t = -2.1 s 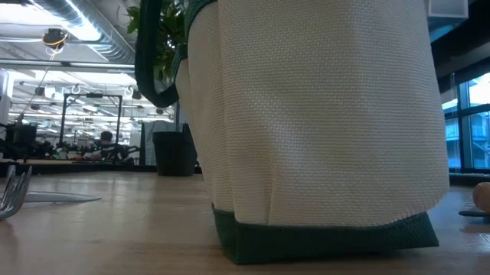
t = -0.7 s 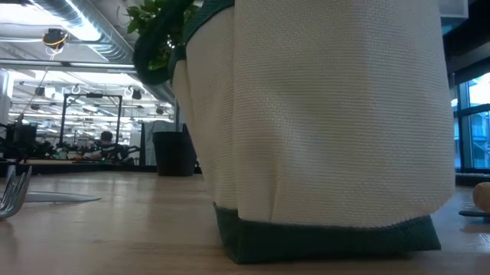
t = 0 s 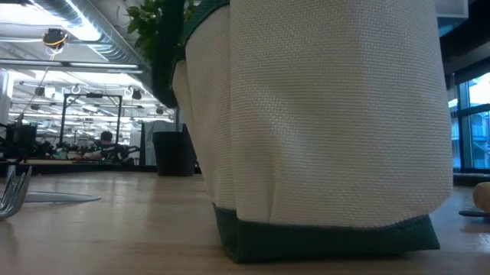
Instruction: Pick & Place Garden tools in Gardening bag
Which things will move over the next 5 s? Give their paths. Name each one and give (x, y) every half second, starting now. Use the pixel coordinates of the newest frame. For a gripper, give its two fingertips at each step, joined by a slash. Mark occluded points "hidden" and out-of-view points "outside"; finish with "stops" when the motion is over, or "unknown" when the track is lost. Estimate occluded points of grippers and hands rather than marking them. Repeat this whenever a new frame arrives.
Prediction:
cream and green canvas gardening bag: (318, 108) (317, 108) (315, 108) (305, 109) (308, 110) (317, 111) (318, 111) (318, 111) (318, 111) (318, 111) (326, 111)

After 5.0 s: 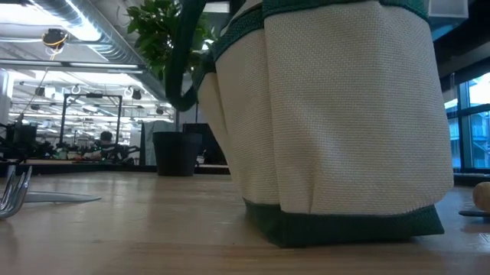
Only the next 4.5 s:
black robot gripper: outside outside outside outside outside outside outside (287, 80)/(306, 76) (287, 80)/(308, 76) (279, 61)/(302, 57)

